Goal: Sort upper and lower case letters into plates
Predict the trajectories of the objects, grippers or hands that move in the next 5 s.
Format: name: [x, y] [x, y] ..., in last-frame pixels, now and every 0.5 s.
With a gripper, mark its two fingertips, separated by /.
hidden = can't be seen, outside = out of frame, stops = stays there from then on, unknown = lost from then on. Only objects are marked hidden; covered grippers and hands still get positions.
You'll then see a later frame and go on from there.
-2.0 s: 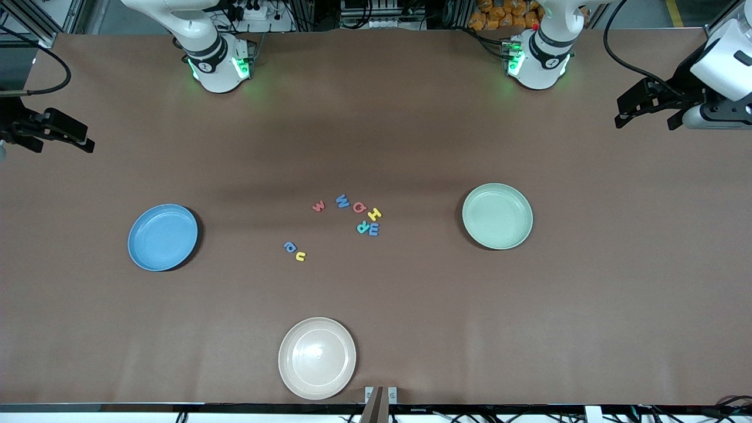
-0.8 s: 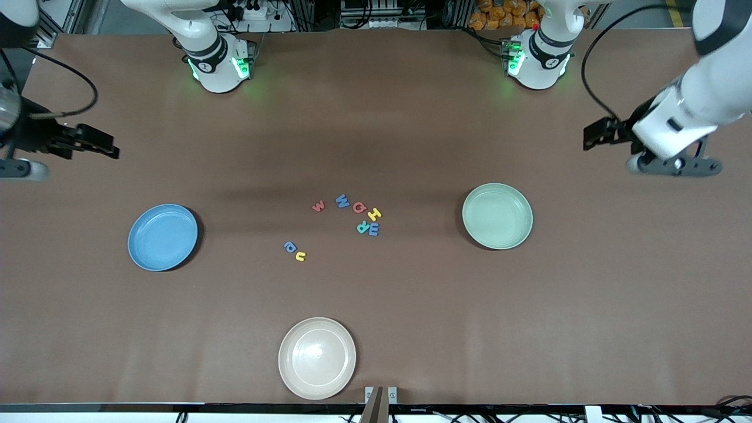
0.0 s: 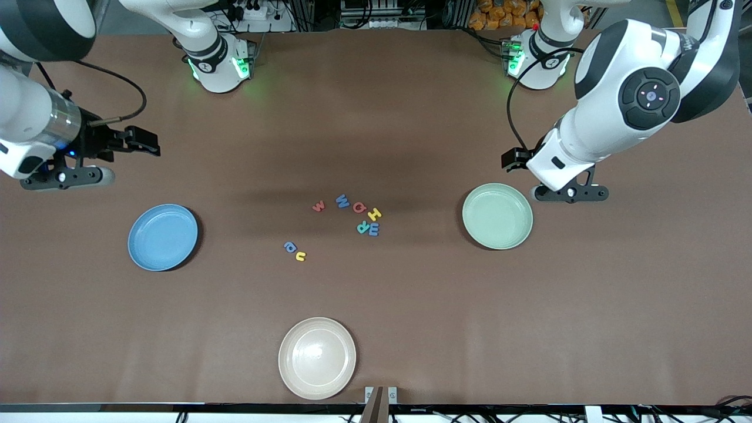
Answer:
robot's left gripper: [508, 170]/[549, 169] [501, 171]/[542, 170] [498, 176]/[539, 175] [466, 180]/[504, 179] [467, 182]/[505, 181] [472, 185]/[511, 184] [481, 188]/[519, 188] [481, 188]/[519, 189] [477, 193]/[516, 194] [452, 202]/[488, 199] [394, 198]/[425, 188]
robot's right gripper: [116, 157]/[158, 152] [103, 144]/[147, 140] [184, 168]/[226, 159] [239, 202]/[275, 190] [265, 228]/[295, 211] [269, 248]/[294, 227] [269, 252]/[293, 233] [275, 256]/[298, 236] [276, 256]/[298, 238] [284, 252]/[293, 245] [279, 255]/[286, 249]

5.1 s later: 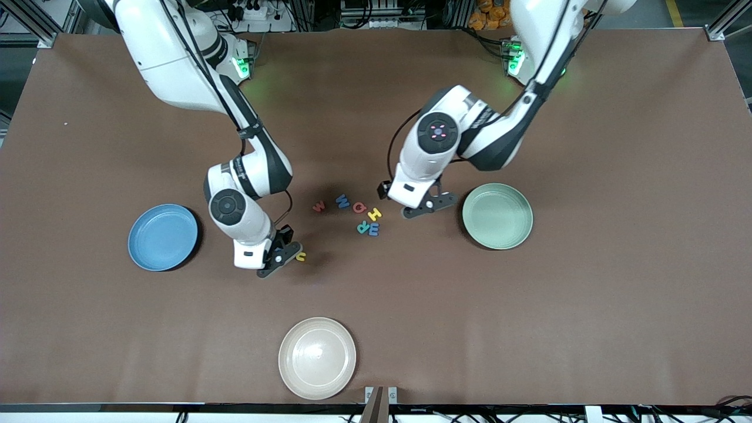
robot's left gripper: [389, 197]/[420, 187] [369, 203]/[396, 192] [362, 211]/[388, 199] [360, 218]/[383, 207] [366, 224]/[388, 213] [366, 224]/[387, 212] [364, 223]/[385, 209] [365, 221]/[382, 209] [368, 219]/[376, 213] [385, 221]/[393, 216] [423, 219]/[433, 215]
robot's right gripper: [276, 255]/[283, 250] [252, 251]/[260, 246] [207, 240]/[216, 235] [136, 227]/[145, 222] [134, 228]/[155, 215] [142, 235]/[170, 217] [156, 232]/[186, 217] [162, 229]/[191, 216] [168, 228]/[197, 215] [178, 225]/[208, 213] [200, 222]/[230, 211]

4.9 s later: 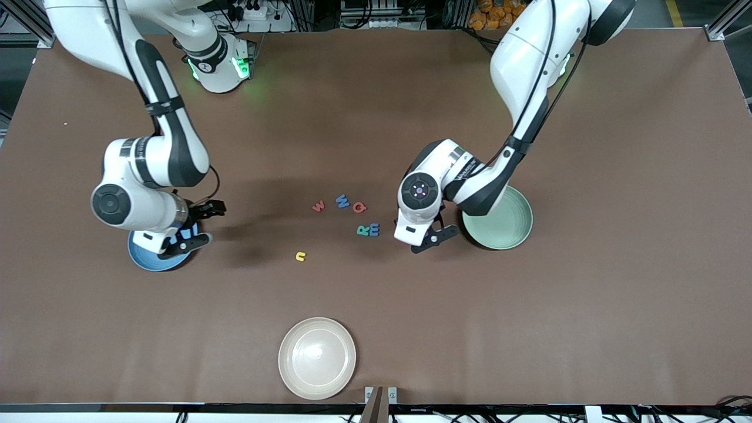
red letter w: [318, 207] [318, 207] hidden hidden hidden hidden hidden hidden hidden [180, 231] [184, 232]
robot's left gripper: [414, 222]/[424, 217] [461, 215]/[472, 213] [474, 209]/[491, 208] [447, 211]/[478, 204] [403, 222]/[430, 208] [385, 234]/[401, 209] [365, 235]/[377, 209] [359, 245]/[366, 217] [356, 245]/[361, 223] [358, 246]/[361, 230] [362, 247]/[365, 232]
robot's right gripper: [191, 223]/[221, 212] [246, 221]/[274, 204] [285, 219]/[310, 200] [304, 208]/[326, 188] [305, 215]/[327, 196] [309, 215]/[325, 200] [312, 214]/[321, 205] [284, 233]/[295, 225] [215, 239]/[227, 233] [169, 233]/[181, 226] [161, 238]/[187, 224]

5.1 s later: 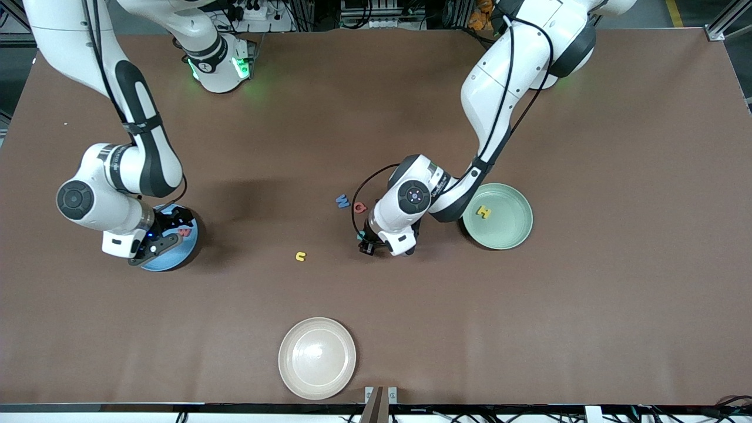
teal letter R: [363, 235] [363, 235] hidden hidden [413, 226] [448, 216] [497, 212] hidden hidden hidden [513, 215]
robot's left gripper: [362, 247]/[365, 232] [360, 243]/[363, 232] [359, 241]/[361, 232] [375, 237]/[379, 229] [408, 232]/[414, 224] [443, 220]/[451, 214] [495, 215]/[504, 211] [498, 214]/[518, 209] [455, 218]/[482, 204] [397, 216]/[418, 194] [364, 209]/[378, 185]
robot's right gripper: [161, 240]/[189, 224] [196, 254]/[221, 231] [245, 271]/[265, 244] [277, 270]/[294, 244] [295, 270]/[310, 244] [296, 274]/[308, 246] [294, 277]/[306, 249] [292, 278]/[303, 250] [293, 273]/[297, 263] [281, 271]/[284, 263] [221, 263]/[225, 255]

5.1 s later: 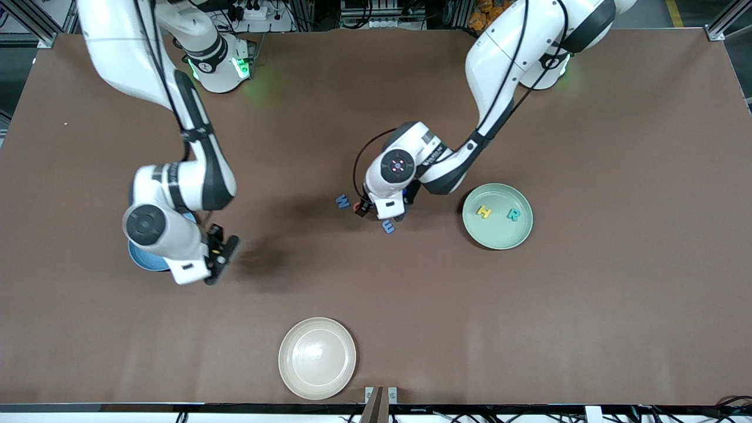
red letter Q: [360, 208] [363, 210] [366, 212] hidden hidden hidden hidden hidden hidden hidden [475, 210]
green plate: [497, 216] [497, 216] [497, 216] [497, 216] [497, 216] [497, 216] [497, 216] [497, 216] [501, 217] [508, 217] [515, 218]
robot's left gripper: [361, 208]/[375, 183] [354, 206]/[365, 181] [353, 212]/[364, 186] [354, 220]/[365, 194] [354, 226]/[364, 200] [353, 225]/[360, 205] [353, 222]/[358, 211] [366, 225]/[371, 215] [406, 223]/[413, 214] [435, 214]/[444, 207] [479, 211]/[489, 205]
robot's right gripper: [214, 260]/[219, 252] [151, 246]/[156, 238] [141, 250]/[155, 228] [152, 255]/[172, 228] [163, 258]/[186, 233] [169, 258]/[192, 233] [191, 255]/[216, 233] [205, 251]/[232, 231] [208, 251]/[235, 232] [231, 243]/[259, 229] [287, 230]/[318, 223]

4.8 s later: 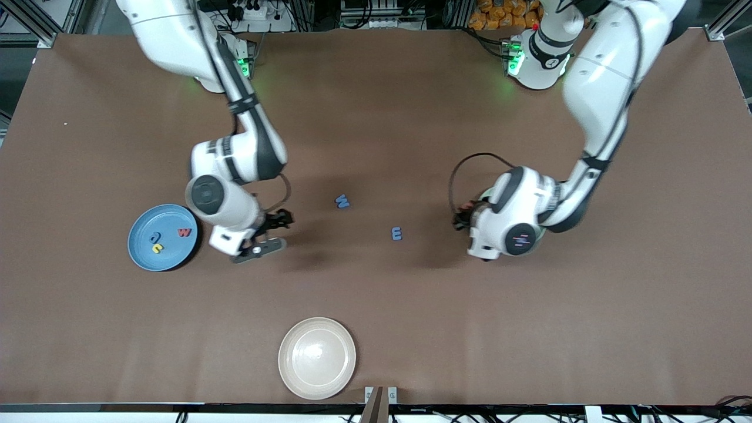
red letter Q: [464, 210] [486, 209] [507, 207] hidden hidden hidden hidden hidden hidden [513, 208] [513, 208]
robot's left gripper: [460, 211]/[470, 205] [478, 208]/[488, 202] [508, 211]/[520, 205] [486, 212]/[513, 200] [449, 210]/[476, 196] [447, 210]/[474, 197] [447, 211]/[474, 197] [447, 211]/[474, 197] [446, 210]/[473, 197] [428, 207]/[457, 197] [389, 195]/[421, 191]
robot's right gripper: [254, 236]/[285, 225] [318, 227]/[349, 223] [366, 223]/[396, 224] [382, 222]/[411, 223] [379, 229]/[409, 228] [381, 231]/[411, 228] [381, 232]/[410, 229] [396, 232]/[406, 231] [390, 238]/[399, 237] [364, 247]/[373, 245] [315, 257]/[324, 254]

